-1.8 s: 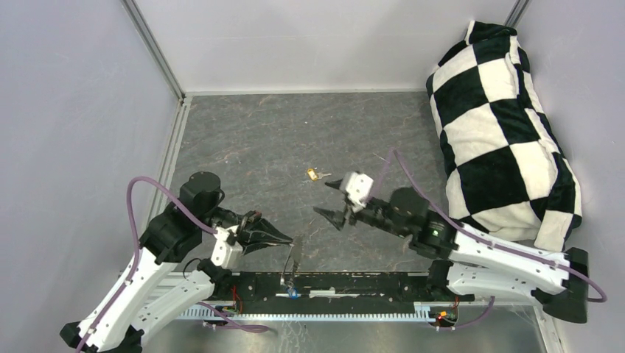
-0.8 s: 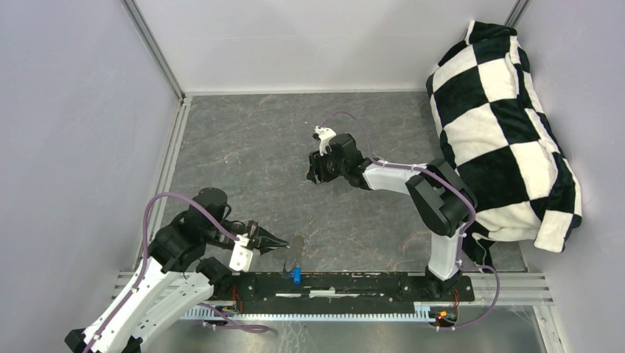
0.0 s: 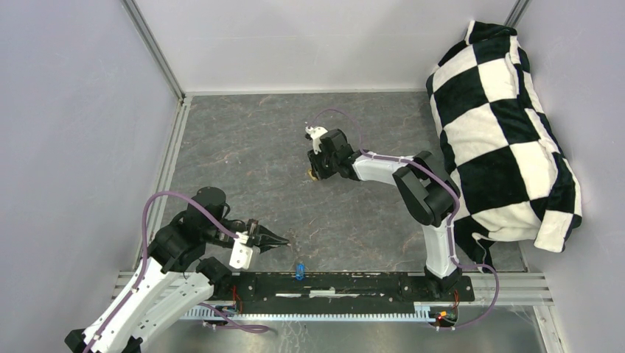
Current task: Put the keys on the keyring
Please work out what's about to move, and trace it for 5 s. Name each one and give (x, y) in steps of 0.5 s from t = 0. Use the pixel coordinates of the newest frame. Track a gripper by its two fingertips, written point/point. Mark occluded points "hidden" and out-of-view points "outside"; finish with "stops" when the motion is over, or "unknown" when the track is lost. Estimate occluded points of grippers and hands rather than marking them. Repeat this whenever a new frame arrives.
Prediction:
large metal keyring: (294, 252) (293, 253) (291, 256) (290, 256) (293, 250) (296, 242) (299, 235) stops
key with blue tag: (300, 271) (296, 273) (293, 274) (291, 277) (290, 275) (293, 267) (297, 256) stops
robot's left gripper: (289, 243)/(289, 243) (289, 243)/(289, 243) (289, 243)/(289, 243) (289, 243)/(289, 243) (291, 239)/(291, 239) (292, 230)/(292, 230) (296, 222)/(296, 222) (296, 221)/(296, 221) (295, 221)/(295, 221) (295, 222)/(295, 222) (296, 227)/(296, 227)
robot's right gripper: (314, 174)/(318, 171) (318, 180)/(324, 176) (321, 187)/(327, 179) (322, 185)/(326, 179) (323, 186)/(325, 183) (325, 183)/(325, 183) (324, 185)/(327, 177) (323, 187)/(325, 182) (321, 186)/(322, 183) (322, 184)/(322, 184) (329, 189)/(329, 189)

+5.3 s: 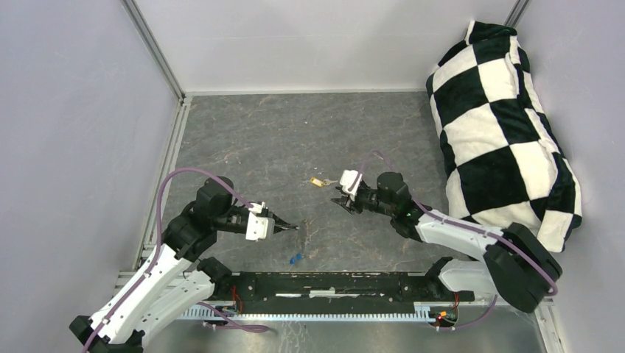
key with yellow tag: (321, 182) (321, 182) (319, 182) (319, 181) (318, 180) (320, 179) (323, 186) (331, 203) (338, 216) stops
robot's right gripper: (332, 199)/(335, 188) (325, 180)/(342, 160) (318, 177)/(328, 163) (320, 184)/(327, 172) (322, 182)/(326, 175) (324, 178)/(324, 178) (329, 182)/(329, 182) (328, 204)/(328, 204) (342, 218)/(344, 214) (347, 218)/(354, 209) (345, 220)/(350, 213)

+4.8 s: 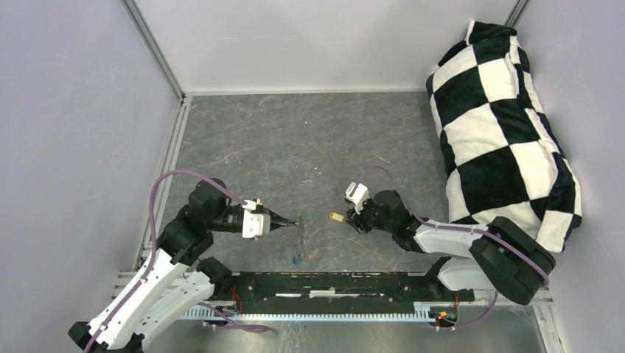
key with yellow tag: (340, 217) (339, 217) (338, 217) (337, 218) (330, 223) (324, 227) (317, 234) (312, 237) (308, 235) (310, 238) (310, 240)
large metal keyring: (301, 232) (300, 233) (300, 234) (300, 235) (301, 238) (302, 241) (304, 245) (304, 248) stops
key with blue tag: (297, 258) (297, 258) (297, 258) (298, 259) (299, 259) (299, 260) (303, 263) (306, 266) (306, 267) (302, 270) (299, 271)
robot's left gripper: (296, 223)/(296, 223) (296, 223)/(296, 223) (296, 223)/(296, 223) (296, 223)/(296, 223) (296, 223)/(296, 223) (297, 225)/(297, 225) (298, 236)/(298, 236) stops
robot's right gripper: (345, 219)/(351, 211) (345, 220)/(348, 215) (343, 224)/(346, 216) (344, 219)/(344, 218) (341, 215)/(341, 215) (331, 223)/(331, 223) (320, 230)/(320, 230) (316, 237)/(316, 237) (311, 236)/(311, 236) (314, 239)/(314, 239) (313, 242)/(313, 242)

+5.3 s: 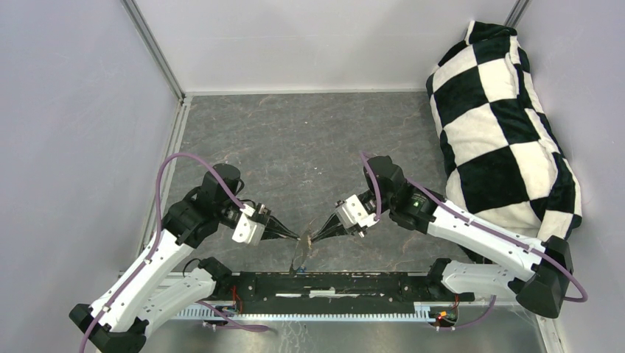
key with yellow tag: (309, 241) (306, 241) (305, 242) (304, 240) (301, 235) (300, 236) (297, 231) (291, 211) (285, 193) (284, 194) (289, 199)
large metal keyring: (301, 254) (297, 255) (295, 255) (296, 255) (299, 254) (301, 254) (301, 251) (299, 231) (299, 216) stops
key with blue tag: (300, 271) (299, 276) (296, 275) (294, 275) (298, 274) (301, 273) (297, 271) (301, 252) (307, 237) (305, 239) (296, 236)
robot's left gripper: (298, 239)/(298, 239) (298, 240)/(298, 240) (297, 240)/(297, 240) (297, 240)/(297, 240) (297, 240)/(297, 240) (297, 241)/(297, 241) (297, 237)/(297, 237) (297, 218)/(297, 218) (294, 196)/(294, 196) stops
robot's right gripper: (312, 241)/(312, 241) (310, 242)/(310, 242) (309, 241)/(309, 241) (307, 241)/(307, 241) (305, 241)/(305, 241) (301, 239)/(301, 239) (294, 232)/(294, 232) (284, 215)/(283, 213) (276, 198)/(272, 190) (275, 197)/(271, 190) (268, 189)/(264, 177)

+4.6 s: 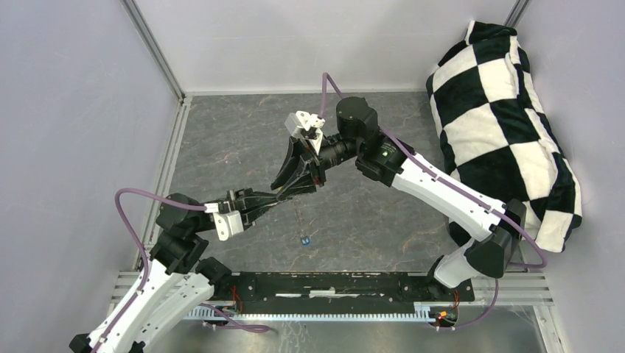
robot's right gripper: (274, 196)/(271, 188) (268, 185)/(265, 173) (292, 174)/(289, 157) (303, 207)/(299, 192) (300, 199)/(298, 185) (300, 199)/(298, 188) (299, 201)/(297, 191) (298, 201)/(296, 192) (297, 198)/(296, 195) (297, 195)/(297, 195) (303, 192)/(303, 192)

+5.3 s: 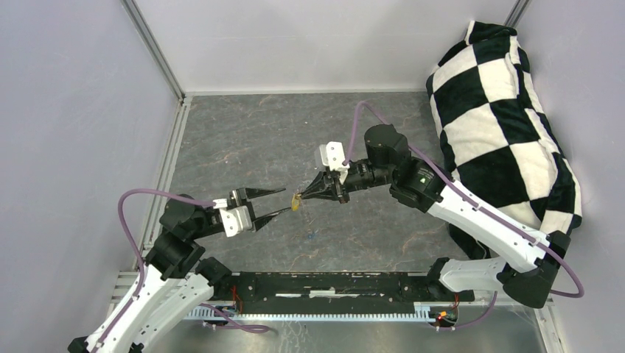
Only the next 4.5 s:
key with yellow tag: (296, 201) (295, 201) (293, 201) (291, 201) (293, 204) (297, 210) (299, 207) (300, 207) (300, 210) (296, 214)
large metal keyring: (306, 213) (306, 215) (306, 216) (303, 216) (301, 212) (302, 224) (304, 221) (306, 222) (304, 223) (298, 224)
key with blue tag: (312, 235) (309, 234) (312, 235) (308, 236) (302, 231) (307, 250) (305, 244) (310, 248) (308, 244) (300, 246)
robot's left gripper: (286, 189)/(291, 205) (295, 200)/(296, 202) (291, 198)/(291, 198) (287, 204)/(287, 204) (287, 196)/(286, 214) (291, 187)/(292, 208) (296, 197)/(296, 221) (299, 204)/(299, 206) (299, 205)/(299, 205) (294, 208)/(294, 208)

